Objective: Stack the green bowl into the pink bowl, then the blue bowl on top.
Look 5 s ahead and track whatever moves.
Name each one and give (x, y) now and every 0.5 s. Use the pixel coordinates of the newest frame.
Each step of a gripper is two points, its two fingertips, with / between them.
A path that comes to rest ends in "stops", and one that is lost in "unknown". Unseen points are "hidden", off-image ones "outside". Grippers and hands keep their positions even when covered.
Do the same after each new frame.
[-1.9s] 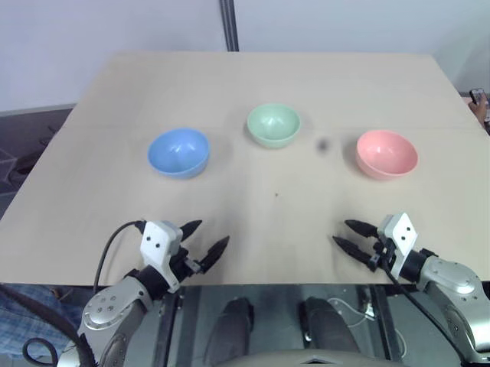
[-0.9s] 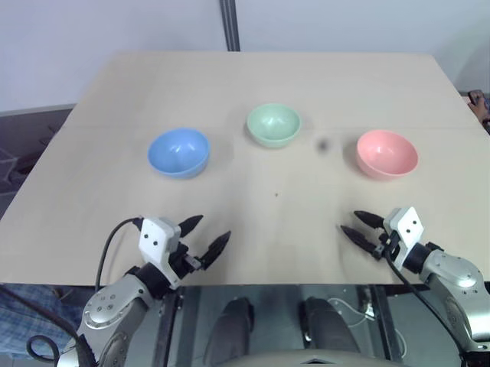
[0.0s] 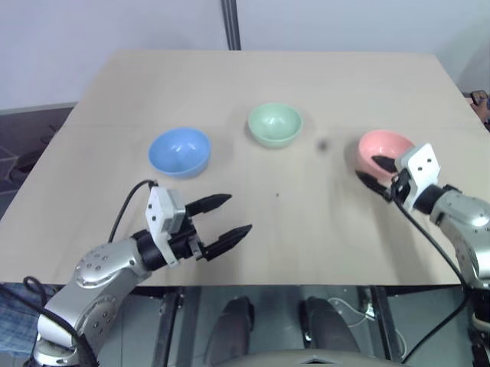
pink bowl: (387, 154) (384, 153) (388, 154) (390, 155) (352, 161) (306, 175) (291, 183) stops
green bowl: (273, 125) (273, 125) (273, 125) (273, 125) (273, 125) (273, 125) (273, 125) (272, 124) (271, 123) (272, 121) (276, 115)
left gripper: (232, 196)/(253, 225) (247, 186)/(265, 219) (245, 186)/(265, 217) (246, 186)/(265, 217) (245, 187)/(264, 219) (245, 190)/(265, 221) (238, 187)/(259, 216) (220, 174)/(243, 197) (202, 162)/(228, 178) (193, 156)/(221, 171) (195, 152)/(223, 168)
right gripper: (371, 158)/(355, 171) (375, 155)/(361, 167) (358, 141)/(344, 154) (369, 160)/(357, 169) (340, 177)/(329, 185) (298, 187)/(291, 203) (283, 175)/(275, 209) (276, 155)/(268, 182) (270, 135)/(262, 156) (266, 132)/(259, 145) (268, 134)/(262, 145)

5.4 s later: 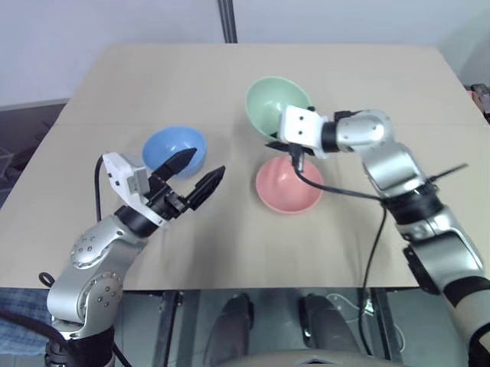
green bowl: (279, 110) (285, 156) (290, 178) stops
blue bowl: (178, 153) (178, 153) (178, 153) (178, 153) (178, 153) (174, 151) (174, 151) (178, 145) (188, 127) (198, 110) (256, 136)
left gripper: (197, 148)/(225, 166) (213, 143)/(238, 164) (216, 141)/(241, 162) (203, 146)/(229, 165) (181, 156)/(208, 172) (174, 165)/(202, 181) (178, 170)/(205, 186) (186, 164)/(210, 178) (202, 146)/(220, 154) (217, 128)/(230, 131) (264, 161)/(275, 168)
right gripper: (270, 135)/(264, 145) (274, 171)/(273, 188) (277, 169)/(279, 196) (297, 151)/(297, 182) (327, 144)/(324, 173) (340, 140)/(336, 169) (342, 138)/(337, 166) (343, 138)/(339, 166) (343, 140)/(339, 167) (344, 141)/(339, 169) (343, 144)/(338, 171)

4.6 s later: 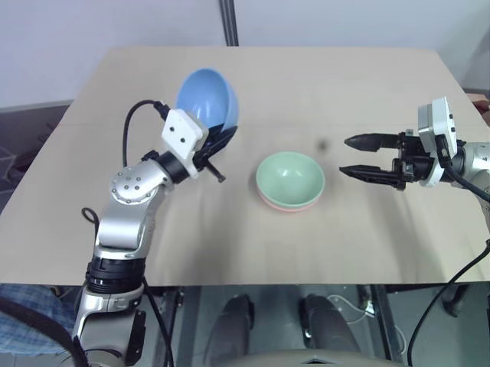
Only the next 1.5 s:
blue bowl: (207, 102) (268, 145) (288, 171) (290, 175)
left gripper: (224, 123)/(238, 126) (274, 170)/(285, 178) (286, 147)/(298, 185) (238, 159)/(256, 192)
right gripper: (344, 141)/(338, 168) (342, 145)/(338, 171) (343, 147)/(338, 174) (355, 156)/(349, 182)

